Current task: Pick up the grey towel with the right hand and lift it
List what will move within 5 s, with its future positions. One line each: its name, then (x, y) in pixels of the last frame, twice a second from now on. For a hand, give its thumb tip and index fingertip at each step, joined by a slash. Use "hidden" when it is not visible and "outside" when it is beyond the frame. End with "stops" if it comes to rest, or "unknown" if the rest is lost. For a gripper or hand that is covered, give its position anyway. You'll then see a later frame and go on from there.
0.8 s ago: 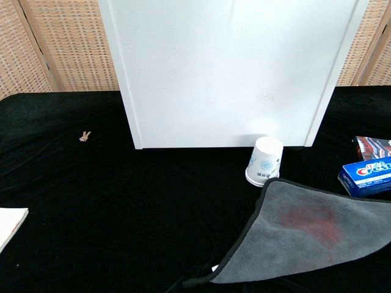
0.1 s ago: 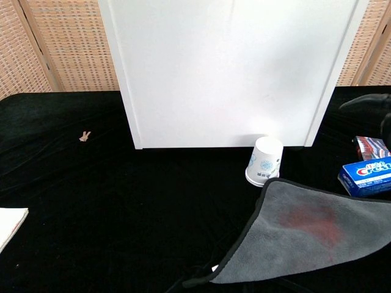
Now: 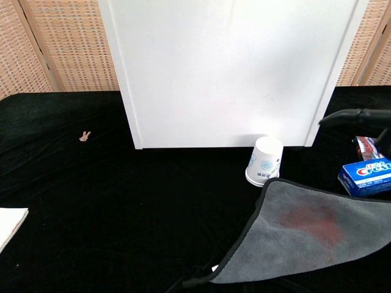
grey towel with red stain: (301, 233) (301, 233) (301, 233) (301, 232) (302, 231) (302, 230) (294, 186) (289, 138) (290, 111) (292, 110) (292, 109)
right five-fingered robot hand: (390, 168)/(320, 123) (341, 261)/(256, 204) (302, 284)/(226, 243) (305, 282)/(244, 241) (309, 280)/(264, 239) (306, 264)/(277, 236) (295, 199)/(274, 169) (290, 128)/(279, 96) (291, 84)/(289, 54) (287, 77)/(287, 50) (288, 74)/(288, 49)

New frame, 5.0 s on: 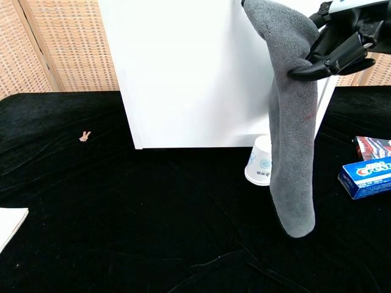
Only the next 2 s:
grey towel with red stain: (292, 109) (294, 112) (296, 112) (291, 116) (261, 133)
right five-fingered robot hand: (288, 74)/(288, 49) (290, 79)/(289, 53) (291, 77)/(289, 52) (295, 81)/(287, 54) (304, 100)/(276, 60)

